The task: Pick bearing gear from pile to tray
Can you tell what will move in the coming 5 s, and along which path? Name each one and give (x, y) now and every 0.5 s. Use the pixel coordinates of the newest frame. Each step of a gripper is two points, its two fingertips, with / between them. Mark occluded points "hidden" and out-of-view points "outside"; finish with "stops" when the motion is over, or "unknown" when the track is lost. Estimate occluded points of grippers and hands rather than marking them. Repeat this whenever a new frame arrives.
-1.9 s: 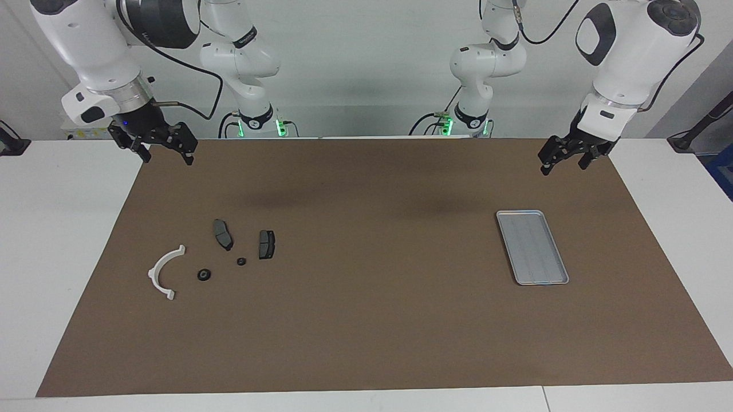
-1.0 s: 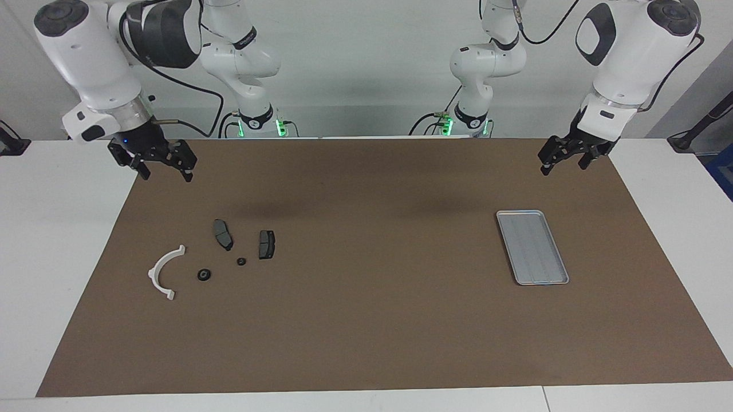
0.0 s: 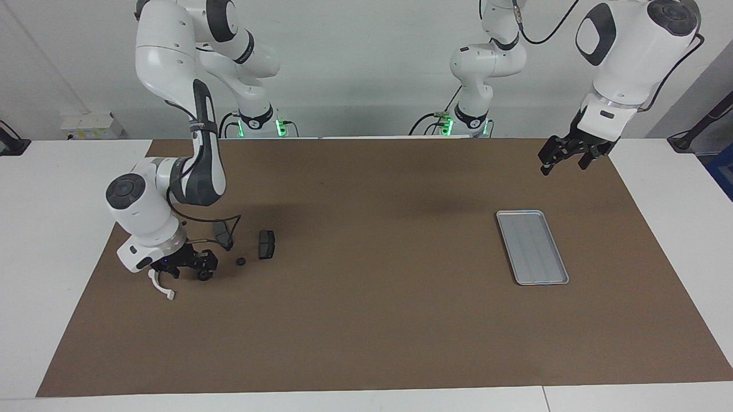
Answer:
larger black bearing gear: (204, 275) (204, 275) (204, 275) (204, 275) (240, 239) (314, 215) (357, 222) (373, 229) (373, 238) stops
robot's right gripper: (178, 275)/(210, 275) (183, 277)/(213, 276) (192, 277)/(213, 276) (199, 275)/(212, 274) (227, 242)/(242, 242) (345, 201)/(358, 202) (353, 225)/(365, 226) (368, 232)/(380, 232) (368, 242)/(379, 242) (363, 245)/(376, 246) (345, 244)/(377, 247)

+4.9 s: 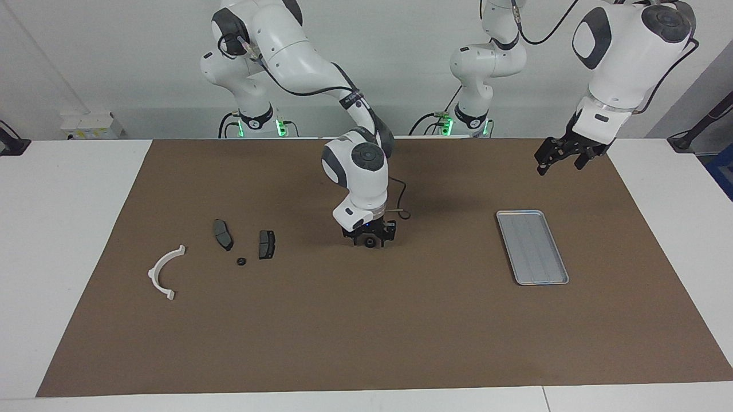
larger black bearing gear: (370, 241) (370, 241) (370, 241) (370, 241) (370, 241) (370, 241) (370, 241) (373, 244) (419, 234) (471, 225) (507, 220)
robot's left gripper: (542, 171)/(577, 165) (512, 179)/(543, 170) (424, 207)/(451, 195) (369, 235)/(394, 221) (358, 249)/(383, 233) (357, 251)/(382, 236) (363, 251)/(378, 240) (369, 250)/(378, 243) (413, 241)/(422, 235) (471, 228)/(480, 223) (508, 224)/(518, 221)
robot's right gripper: (352, 244)/(382, 246) (283, 250)/(320, 250) (220, 262)/(257, 259) (231, 264)/(265, 261) (222, 264)/(256, 261) (223, 262)/(257, 259) (227, 256)/(260, 252) (224, 257)/(257, 253) stops

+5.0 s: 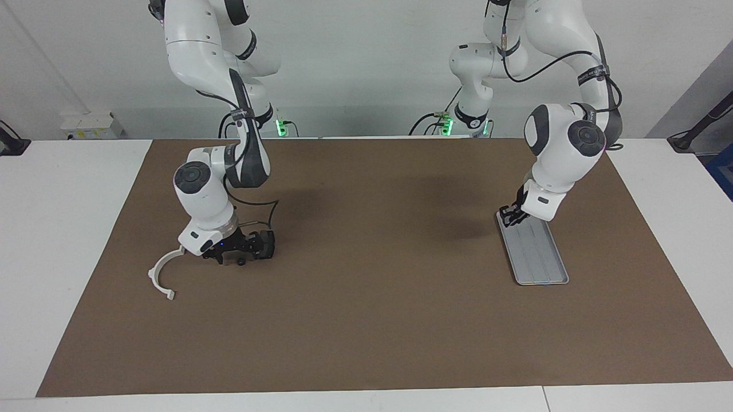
smaller black bearing gear: (240, 261) (240, 261) (240, 261) (237, 263) (275, 247) (331, 234) (366, 235) (369, 246) stops
robot's left gripper: (507, 223)/(517, 220) (520, 226)/(530, 223) (516, 229)/(526, 226) (514, 231)/(524, 228) (513, 232)/(523, 229) (513, 231)/(523, 229) (515, 230)/(526, 228) (516, 232)/(530, 228) (513, 235)/(529, 229) (452, 235)/(471, 225) (375, 244)/(398, 231)
robot's right gripper: (223, 262)/(255, 258) (224, 262)/(256, 257) (231, 263)/(250, 261) (233, 265)/(242, 264) (280, 245)/(289, 245) (354, 223)/(363, 223) (367, 244)/(375, 244) (366, 247)/(374, 248) (362, 248)/(377, 249) (316, 254)/(351, 255) (208, 247)/(249, 241)

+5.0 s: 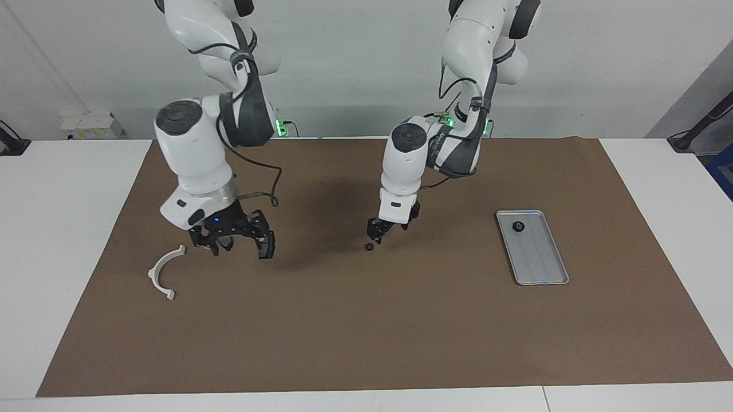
smaller black bearing gear: (369, 247) (369, 247) (365, 254) (366, 254) (379, 254) (411, 251) (488, 251) (537, 253) stops
robot's left gripper: (377, 243)/(401, 230) (363, 258)/(386, 243) (365, 260)/(382, 248) (362, 257)/(377, 246) (367, 254)/(373, 250) (443, 250)/(450, 246) (516, 254)/(523, 251) (538, 257)/(545, 255) (536, 257)/(542, 255) (533, 256)/(540, 254) (530, 257)/(546, 251)
robot's right gripper: (214, 250)/(254, 244) (169, 182)/(212, 178) (170, 175)/(210, 173) (164, 166)/(205, 164) stops

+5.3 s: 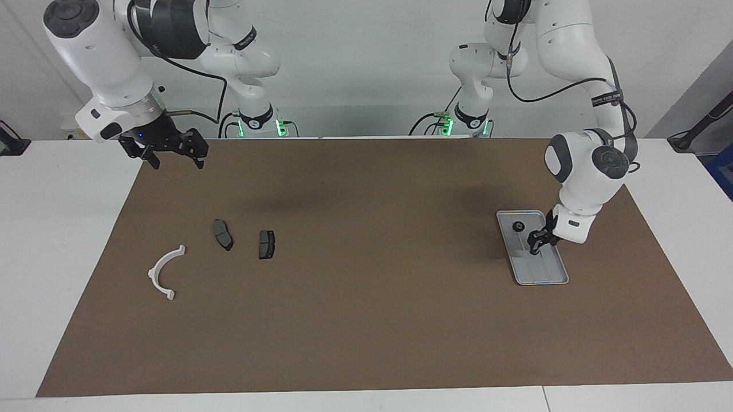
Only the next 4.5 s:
robot's left gripper: (535, 251)/(551, 245) (549, 230)/(574, 219) (556, 195)/(585, 185) (549, 186)/(579, 177) (548, 186)/(579, 178) (552, 188)/(583, 180) (559, 186)/(590, 178) (563, 178)/(595, 169) stops

